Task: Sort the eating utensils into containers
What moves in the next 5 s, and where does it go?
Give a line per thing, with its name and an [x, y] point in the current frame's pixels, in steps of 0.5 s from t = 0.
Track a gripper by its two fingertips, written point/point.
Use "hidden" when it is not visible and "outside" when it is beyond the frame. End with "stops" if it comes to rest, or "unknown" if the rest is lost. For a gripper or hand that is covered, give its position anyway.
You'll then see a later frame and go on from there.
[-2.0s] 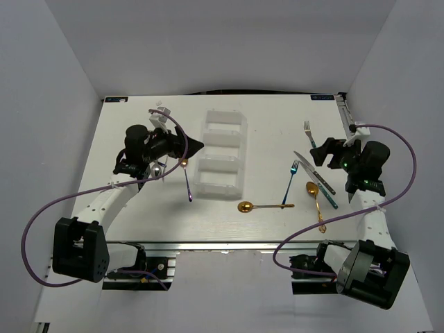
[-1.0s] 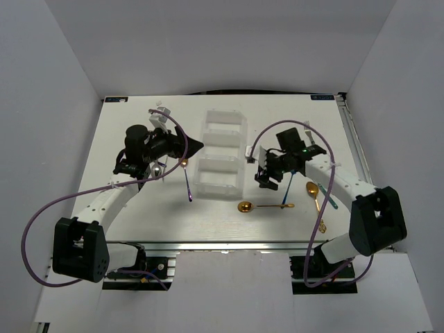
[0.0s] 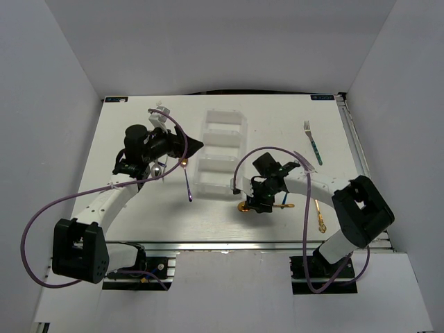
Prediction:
plain gold spoon: [264, 207] [264, 205] [264, 208] [256, 190] [225, 153] [207, 153] [207, 163] [206, 169] stops
robot's left gripper: [188, 140]/[202, 143] [188, 140]/[202, 143] [188, 139]/[202, 143] [186, 139]/[201, 143] [170, 128]/[189, 131] [167, 127]/[187, 130] [167, 127]/[186, 130] [170, 130]/[189, 133] [174, 162]/[188, 158] [174, 179]/[183, 175] [178, 174]/[188, 171]
robot's right gripper: [258, 212]/[257, 199] [257, 207]/[257, 205] [257, 208]/[257, 208] [251, 191]/[251, 191] [221, 152]/[221, 152] [204, 150]/[204, 150] [209, 163]/[209, 163] [208, 168]/[213, 154] [255, 155]/[260, 143] [268, 161]/[271, 149] [268, 161]/[271, 149]

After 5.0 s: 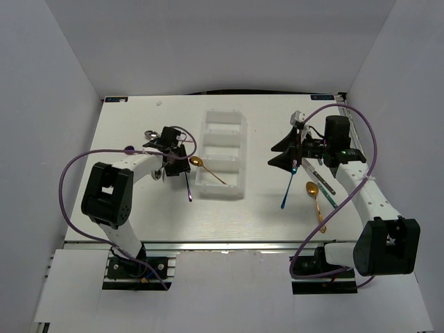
gold spoon with purple handle: [187, 178] [186, 178] [181, 178] [185, 167] [190, 148] [210, 138] [214, 145] [216, 153] [216, 160] [208, 169] [208, 169]
robot's left gripper: [178, 174]/[188, 171] [178, 172]/[185, 170] [179, 171]/[181, 170] [177, 163]/[177, 163] [182, 142]/[182, 142] [209, 132]/[209, 132] [212, 139]/[212, 139] [214, 147]/[214, 147] [214, 154]/[214, 154] [212, 156]/[216, 155] [206, 147]/[219, 145]

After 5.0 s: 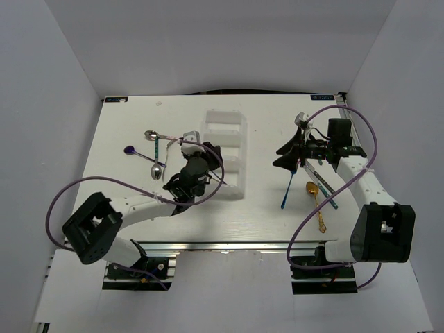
ornate gold spoon: [316, 205] [316, 205] [316, 205] [317, 204] [317, 204] [308, 188] [265, 153] [219, 143] [214, 158] [211, 169] [211, 169]
robot's left gripper: [207, 148]/[219, 146] [196, 134]/[216, 140] [187, 152]/[207, 161] [183, 148]/[203, 157] [181, 148]/[202, 156] [179, 147]/[200, 155] [168, 147]/[191, 152] [152, 144]/[177, 147] [152, 143]/[176, 146] [153, 143]/[177, 146] [157, 154]/[174, 151]
robot's right gripper: [273, 162]/[277, 152] [292, 175]/[304, 166] [310, 202]/[323, 194] [310, 204]/[319, 199] [313, 204]/[318, 202] [311, 199]/[311, 199] [259, 148]/[259, 148] [212, 144]/[212, 144] [209, 164]/[209, 164] [209, 166]/[214, 153] [250, 160]/[253, 144]

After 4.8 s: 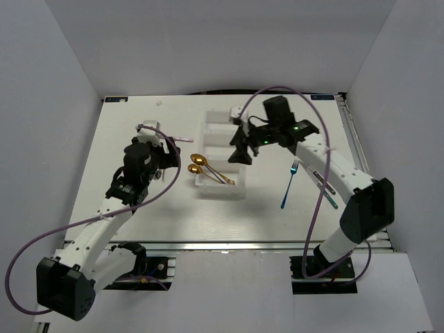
dark purple spoon: [144, 156] [144, 156] [144, 156] [144, 156] [144, 156] [137, 149] [130, 140] [166, 130] [204, 141] [210, 151] [212, 160]
robot's left gripper: [157, 148]/[178, 148] [151, 160]/[165, 148] [140, 165]/[150, 153] [133, 159]/[140, 150] [134, 156]/[137, 153] [133, 155]/[133, 155] [118, 133]/[118, 133] [159, 120]/[159, 120] [197, 130]/[197, 130] [205, 144]/[206, 144] [211, 147]/[211, 147]
robot's right gripper: [229, 161]/[231, 144] [264, 168]/[269, 154] [265, 170]/[269, 155] [265, 170]/[270, 155] [266, 170]/[270, 155] [266, 170]/[270, 155] stops

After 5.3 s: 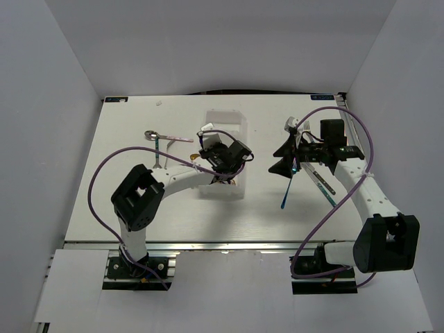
silver spoon with green handle: [157, 160] [157, 160] [157, 160] [157, 160] [157, 160] [156, 160] [154, 160] [151, 162] [150, 152] [178, 155] [208, 169]
robot's left gripper: [211, 151]/[211, 151] [211, 157]/[217, 154] [188, 147]/[200, 143] [148, 145]/[168, 141] [151, 149]/[164, 147] [148, 153]/[157, 151] [149, 154]/[157, 153] [151, 156]/[153, 156] [149, 144]/[151, 144] [179, 144]/[181, 143] [214, 164]/[214, 164]
robot's right gripper: [268, 169]/[273, 155] [268, 169]/[273, 155] [268, 170]/[273, 155] [268, 170]/[273, 156] [268, 171]/[273, 157] [268, 172]/[273, 158] [268, 172]/[273, 158] [268, 172]/[273, 157] [268, 175]/[272, 159] [251, 184]/[248, 159] [228, 176]/[217, 156]

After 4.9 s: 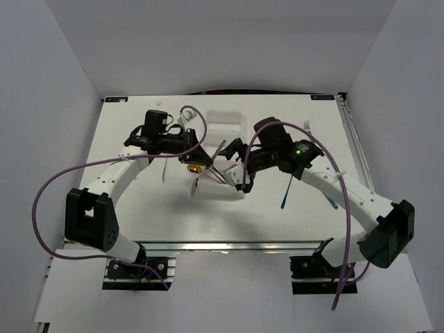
silver spoon with green handle: [207, 169] [210, 174] [211, 178] [209, 178] [212, 176] [208, 152] [210, 157] [212, 166] stops
robot's left gripper: [211, 162]/[212, 161] [217, 168]/[218, 168] [217, 171]/[218, 171] [214, 166]/[221, 164] [175, 131]/[188, 129] [155, 152]/[169, 149] [150, 153]/[164, 151] [151, 155]/[165, 152] [154, 146]/[163, 137] [157, 139]/[165, 130] [162, 141]/[167, 133]
robot's right gripper: [229, 175]/[218, 154] [226, 170]/[219, 158] [219, 166]/[218, 163] [221, 168]/[220, 166] [223, 176]/[223, 174] [217, 162]/[218, 161] [219, 167]/[220, 165] [218, 172]/[223, 164] [232, 168]/[234, 147] [250, 172]/[253, 149] [250, 173]/[252, 151]

